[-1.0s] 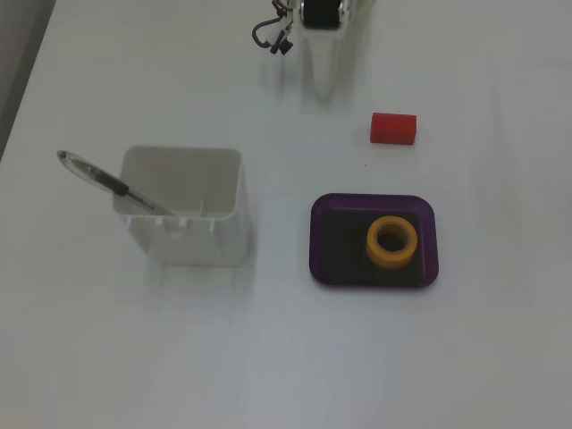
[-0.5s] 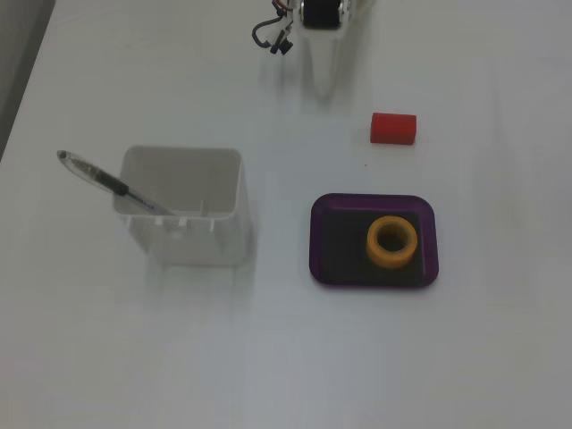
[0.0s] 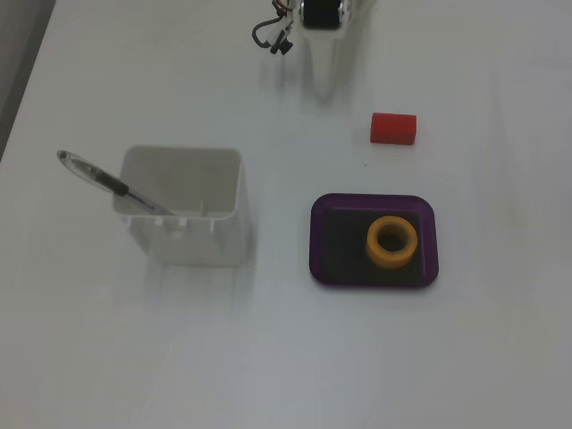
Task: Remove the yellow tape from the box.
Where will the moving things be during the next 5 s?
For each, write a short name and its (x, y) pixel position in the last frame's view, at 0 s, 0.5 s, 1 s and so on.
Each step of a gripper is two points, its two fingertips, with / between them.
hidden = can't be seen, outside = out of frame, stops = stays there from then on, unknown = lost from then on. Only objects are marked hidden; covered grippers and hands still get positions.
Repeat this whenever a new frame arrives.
yellow tape roll: (391, 242) (391, 242) (391, 242) (391, 242) (391, 242) (390, 239) (378, 202) (346, 116) (326, 131) (321, 127) (322, 131)
gripper: (320, 83)/(320, 83) (318, 68)/(318, 68) (337, 65)/(339, 66) (392, 142)/(403, 153) (384, 211)/(394, 224) (377, 220)/(379, 224) (383, 193)/(384, 193) (336, 107)/(336, 107) (317, 124)/(317, 124) (318, 116)/(318, 116) (318, 118)/(320, 126)

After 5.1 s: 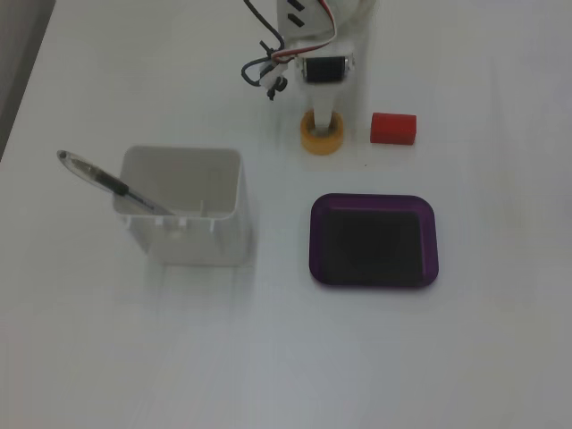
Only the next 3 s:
gripper: (318, 113)/(321, 123) (317, 62)/(320, 67) (320, 59)/(321, 60) (322, 77)/(320, 82) (322, 77)/(322, 77) stops

